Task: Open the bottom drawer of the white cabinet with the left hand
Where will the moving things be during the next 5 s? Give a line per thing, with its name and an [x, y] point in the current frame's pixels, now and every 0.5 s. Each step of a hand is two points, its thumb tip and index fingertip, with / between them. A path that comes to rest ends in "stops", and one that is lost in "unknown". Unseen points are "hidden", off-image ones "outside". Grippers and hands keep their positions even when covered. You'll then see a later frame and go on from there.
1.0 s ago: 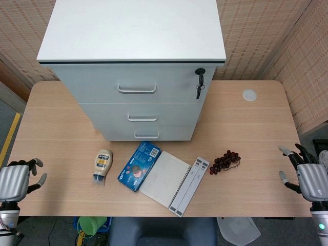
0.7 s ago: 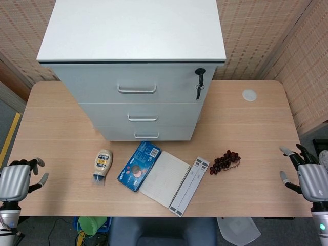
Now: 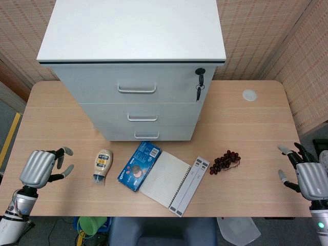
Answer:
white bottom drawer with handle: [145, 133] [145, 133] [145, 133] [145, 133] [145, 133] [145, 133] [146, 134] [146, 137] [146, 140] [146, 143] [145, 146]
left robot hand: [73, 165]/[72, 154] [100, 159]/[105, 147] [120, 153]/[128, 141] [133, 149]/[141, 137] [137, 147]/[144, 137] [137, 148]/[143, 138] [137, 150]/[143, 141] [135, 156]/[142, 146] [135, 162]/[142, 153] [137, 168]/[143, 159] [138, 174]/[145, 167]
right robot hand: [280, 170]/[278, 146] [281, 170]/[279, 146] [282, 169]/[280, 145] [284, 168]/[282, 145] [287, 169]/[285, 145] [289, 170]/[287, 146] [289, 170]/[288, 147] [288, 170]/[287, 147] stops

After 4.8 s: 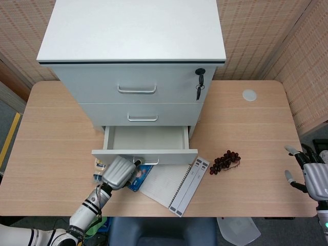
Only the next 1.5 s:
left robot hand: [137, 171]/[144, 163] [139, 179]/[146, 172] [139, 182]/[147, 175] [116, 178]/[119, 175]

